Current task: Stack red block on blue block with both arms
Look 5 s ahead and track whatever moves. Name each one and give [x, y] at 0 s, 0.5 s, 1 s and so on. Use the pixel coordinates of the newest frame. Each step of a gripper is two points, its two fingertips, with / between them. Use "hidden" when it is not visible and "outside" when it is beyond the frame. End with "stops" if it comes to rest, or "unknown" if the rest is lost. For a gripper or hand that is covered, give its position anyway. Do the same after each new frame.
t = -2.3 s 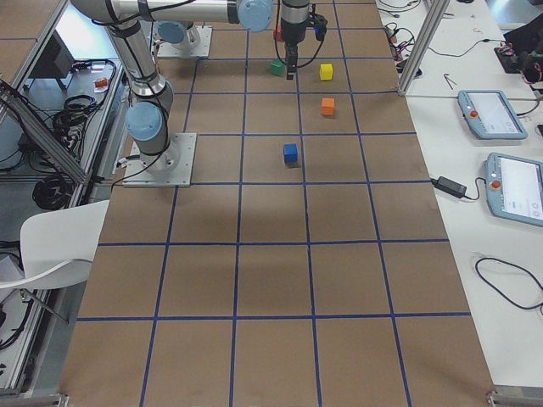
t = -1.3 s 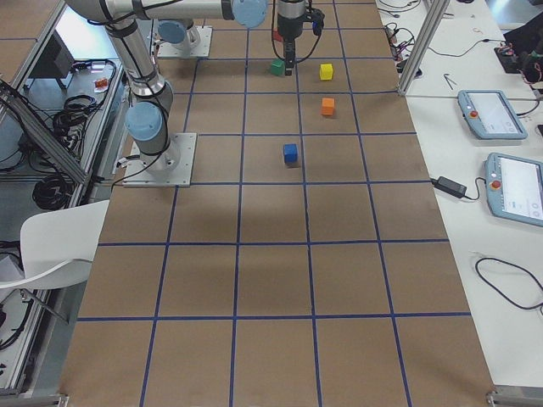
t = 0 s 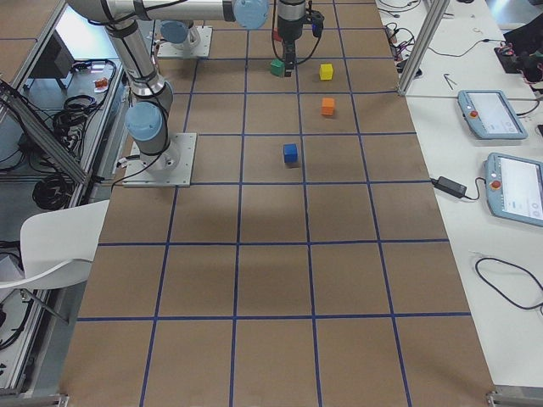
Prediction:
red block: [279, 34] [279, 34] [279, 34] [279, 34] hidden hidden hidden hidden hidden hidden [301, 81]
robot's left gripper: outside outside/[282, 3] [280, 11]/[275, 20] [278, 21]/[273, 30] [281, 24]/[274, 33] [281, 28]/[274, 37] [283, 29]/[279, 35] [292, 29]/[290, 35] [298, 45]/[297, 52] [298, 65]/[298, 72] [302, 77]/[302, 84]

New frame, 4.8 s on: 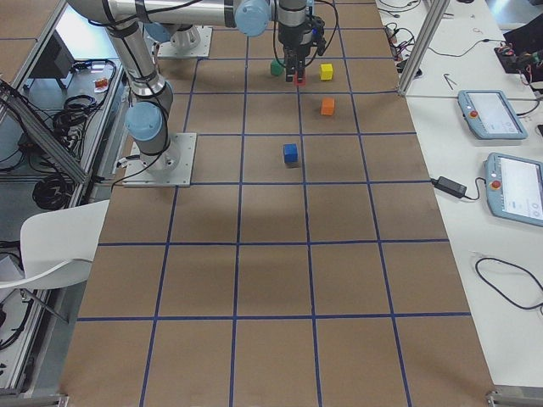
red block: [299, 78] [304, 84] [307, 88] [307, 88] [307, 88] [307, 88] [307, 88] [307, 88] [307, 88] [311, 82] [315, 74]
robot's left gripper: [300, 73]/[300, 80] [304, 79]/[304, 86] [308, 65]/[309, 77] [312, 30]/[313, 41] outside outside outside stops
robot's right gripper: [287, 64]/[289, 80] [286, 66]/[288, 82] [286, 68]/[288, 84] [286, 74]/[288, 90] [299, 73]/[301, 89] [307, 69]/[307, 85] [309, 71]/[308, 86] [308, 71]/[308, 85] [307, 76]/[307, 90] [306, 81]/[306, 91] [311, 74]/[311, 83]

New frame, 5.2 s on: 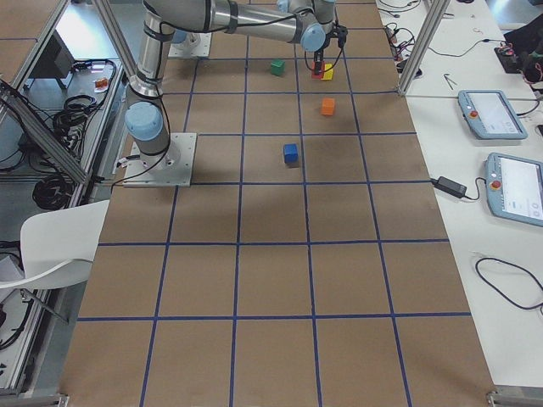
red block: [317, 71] [320, 74] [318, 100] [315, 124] [309, 132] [302, 139] [298, 141] [293, 142] stops
robot's right gripper: [315, 66]/[315, 75] [319, 70]/[318, 80] [314, 98]/[315, 109] [314, 121]/[315, 132] [306, 128]/[308, 138] [300, 134]/[302, 145] [295, 136]/[297, 146] [292, 136]/[294, 147] stops

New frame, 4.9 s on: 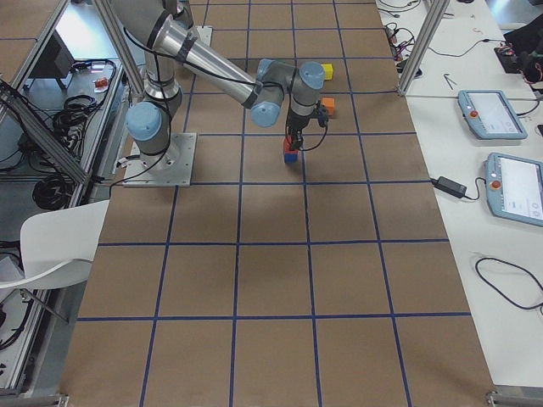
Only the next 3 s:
robot's right gripper: [290, 139]/[292, 149] [290, 134]/[294, 151] [296, 115]/[299, 133] [301, 71]/[302, 88] [296, 53]/[297, 70] [288, 50]/[288, 68] [280, 55]/[281, 73]

